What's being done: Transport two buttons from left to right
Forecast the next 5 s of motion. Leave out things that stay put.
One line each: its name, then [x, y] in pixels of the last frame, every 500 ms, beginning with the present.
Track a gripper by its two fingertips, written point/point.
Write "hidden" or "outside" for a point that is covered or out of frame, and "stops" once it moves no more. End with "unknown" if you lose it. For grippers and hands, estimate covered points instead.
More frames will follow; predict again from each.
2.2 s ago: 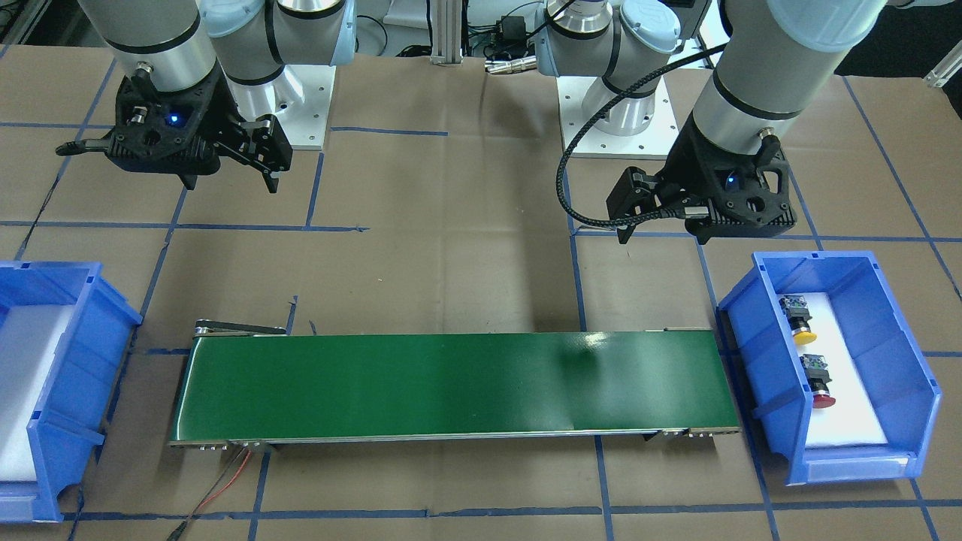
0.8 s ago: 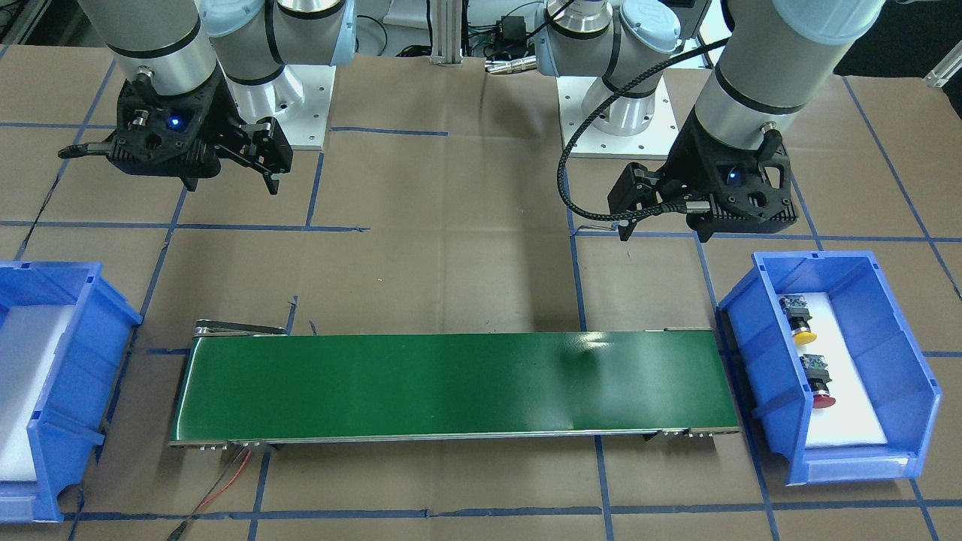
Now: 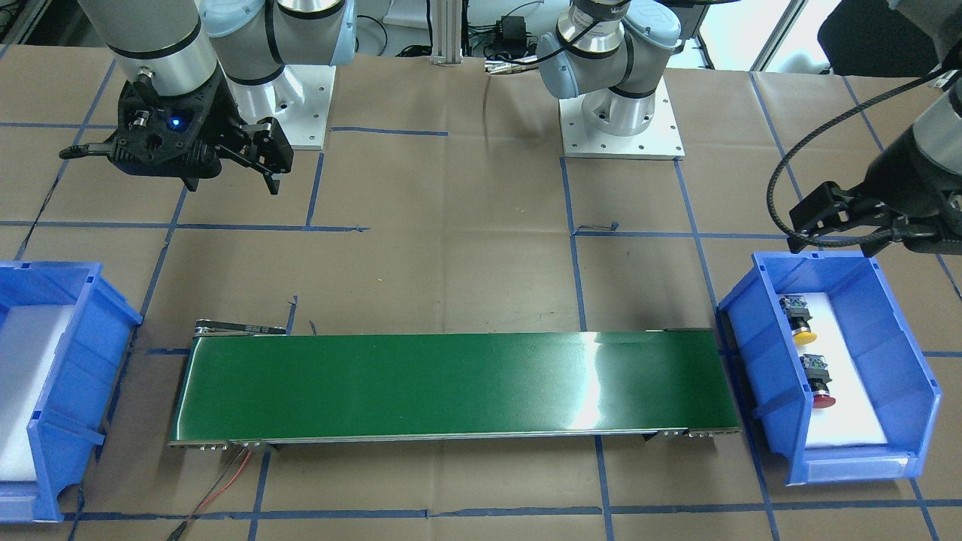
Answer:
yellow push button: [798, 319] [798, 319] [798, 319] [798, 319] [798, 319] [803, 318] [812, 318] [820, 317] [845, 307] [873, 294] [789, 312]
robot's left gripper: [852, 251]/[785, 248] [884, 253]/[823, 247] [879, 274]/[821, 269] [847, 301]/[793, 298] [831, 320]/[781, 318] [814, 323]/[766, 321] [809, 324]/[772, 323] [817, 322]/[795, 322] [857, 302]/[834, 302] [882, 291]/[854, 290] [818, 314]/[787, 314]

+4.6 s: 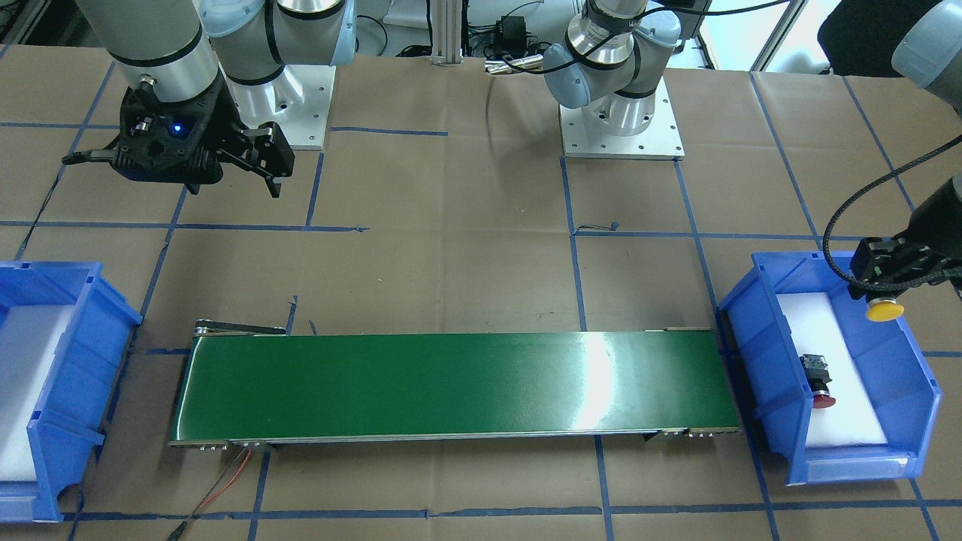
yellow push button: [878, 292] [773, 316] [690, 339] [652, 359] [636, 369] [633, 374] [615, 373] [600, 373] [587, 373] [573, 373] [557, 373]
robot's left gripper: [881, 294]/[853, 293] [798, 317]/[767, 316] [681, 340]/[653, 341] [651, 361]/[625, 363] [646, 369]/[621, 371] [660, 372]/[618, 376] [695, 361]/[632, 365] [727, 343]/[660, 348] [805, 341]/[739, 347] [878, 328]/[815, 332] [889, 328]/[829, 327]

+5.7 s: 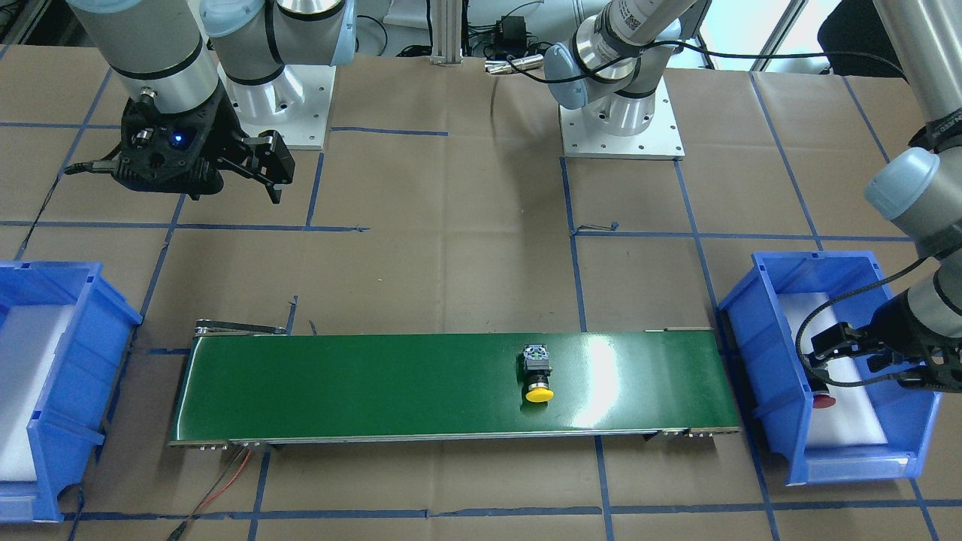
yellow push button: [537, 373] [523, 373] [510, 374] [493, 374] [476, 374] [458, 374] [446, 375] [433, 376] [418, 376] [402, 376] [386, 376]
red push button: [818, 380] [818, 380] [819, 380] [841, 376] [863, 371] [885, 367] [881, 353] [877, 339] [819, 344] [746, 354] [690, 362]
robot's left gripper: [869, 367]/[815, 362] [852, 373]/[798, 369] [841, 381]/[789, 377] [837, 384]/[798, 381] [842, 388]/[818, 386] [892, 369]/[865, 367] [928, 336]/[899, 334] [868, 333]/[839, 333] [777, 333]/[748, 335] [718, 350]/[690, 353] [693, 361]/[667, 363]

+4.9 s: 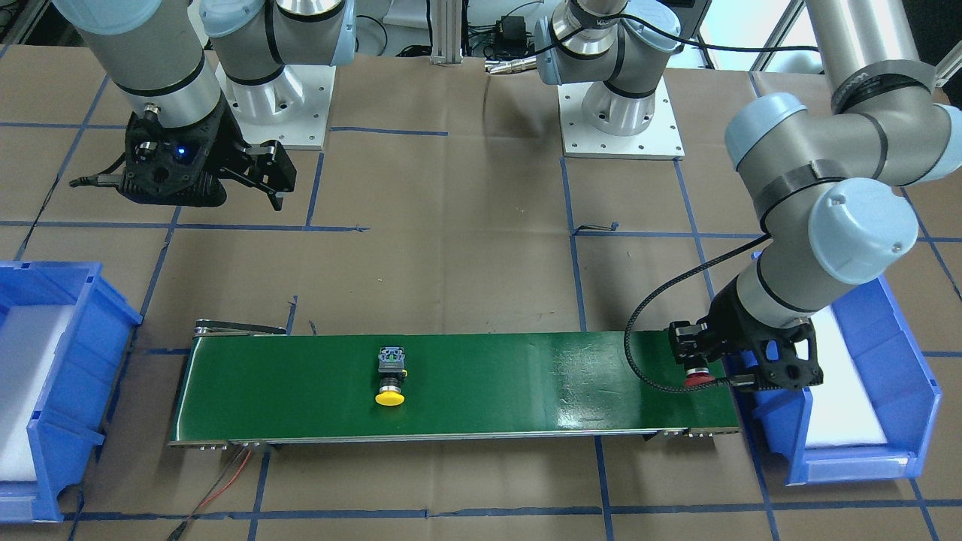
yellow push button: [391, 376] [374, 376] [357, 377] [340, 377] [320, 377] [302, 377] [287, 377] [278, 379] [270, 382] [239, 388] [179, 391]
red push button: [694, 361] [679, 364] [664, 367] [648, 370] [628, 370] [612, 370] [597, 370] [584, 370] [571, 371] [557, 371] [541, 371]
robot's left gripper: [696, 360]/[670, 362] [687, 362]/[662, 364] [699, 364]/[647, 369] [722, 356]/[659, 362] [706, 288]/[636, 289] [700, 237]/[629, 235] [698, 226]/[627, 224] stops
robot's right gripper: [276, 205]/[203, 202] [277, 205]/[203, 202] [277, 205]/[203, 202] [277, 205]/[203, 202] [276, 231]/[202, 228] [271, 313]/[194, 311] [288, 358]/[218, 356] [304, 367]/[242, 364] [297, 372]/[252, 370] [278, 380]/[250, 379] [170, 385]/[137, 384]

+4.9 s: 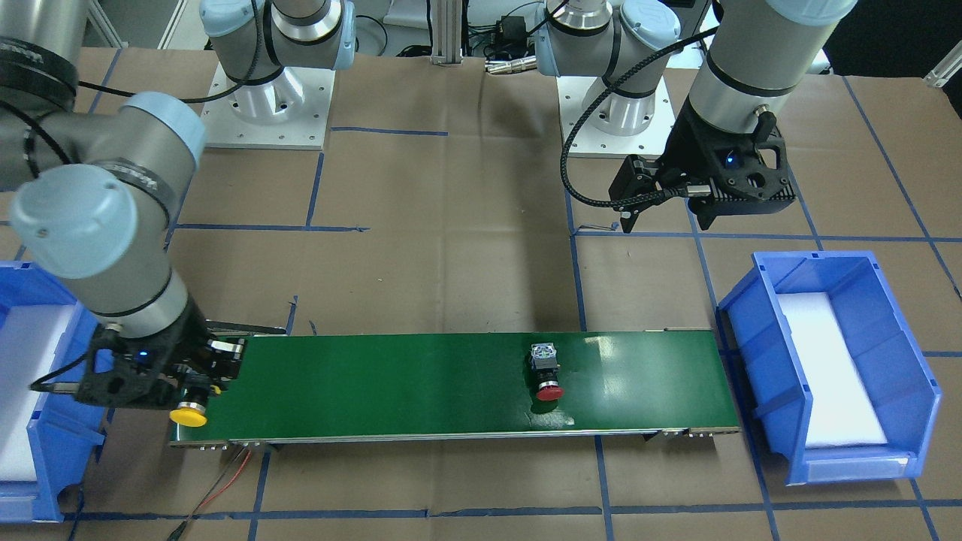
yellow push button: [195, 397] [140, 378] [84, 359] [28, 341] [34, 340] [42, 341] stops
red push button: [546, 371] [531, 372] [516, 372] [501, 373] [487, 373] [472, 373] [458, 373] [442, 374] [428, 374] [412, 374] [394, 375]
robot's right gripper: [225, 385]/[193, 384] [28, 368]/outside outside [42, 331]/[13, 335] [61, 331]/[33, 335] [69, 330]/[23, 336] [29, 335]/outside [6, 301]/outside [38, 295]/outside [138, 323]/[52, 317] [229, 334]/[149, 334]

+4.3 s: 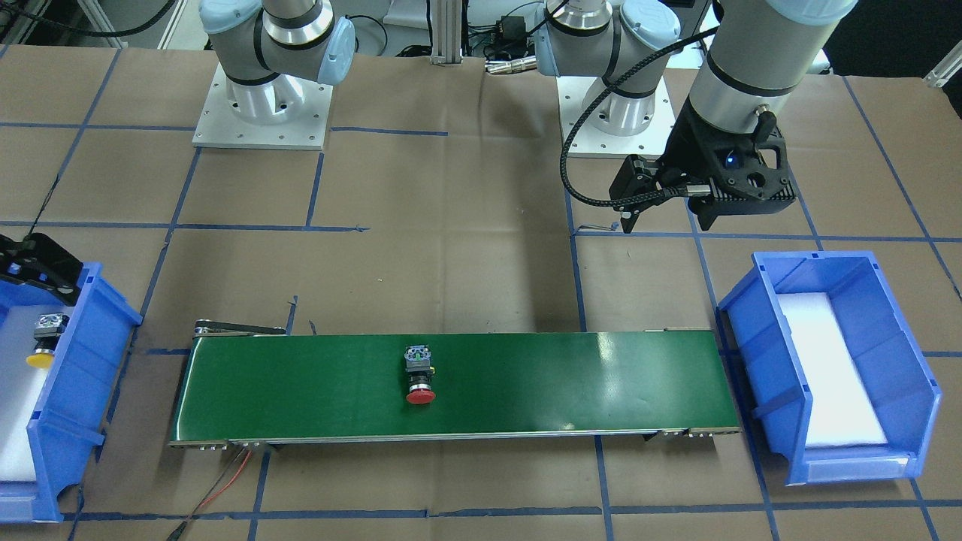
red push button: [419, 374] [401, 375] [384, 375] [366, 376] [350, 376] [334, 376] [317, 376] [300, 377] [284, 377] [271, 377] [262, 377]
robot's right gripper: [100, 308]/[13, 303] [198, 335]/[115, 332] [256, 333]/[180, 337] [257, 360]/[181, 365] [260, 380]/[185, 384] [260, 382]/[187, 386] [263, 380]/[189, 384] [272, 384]/[202, 388] [288, 380]/[225, 379] [295, 386]/[234, 385] [282, 379]/[252, 378]

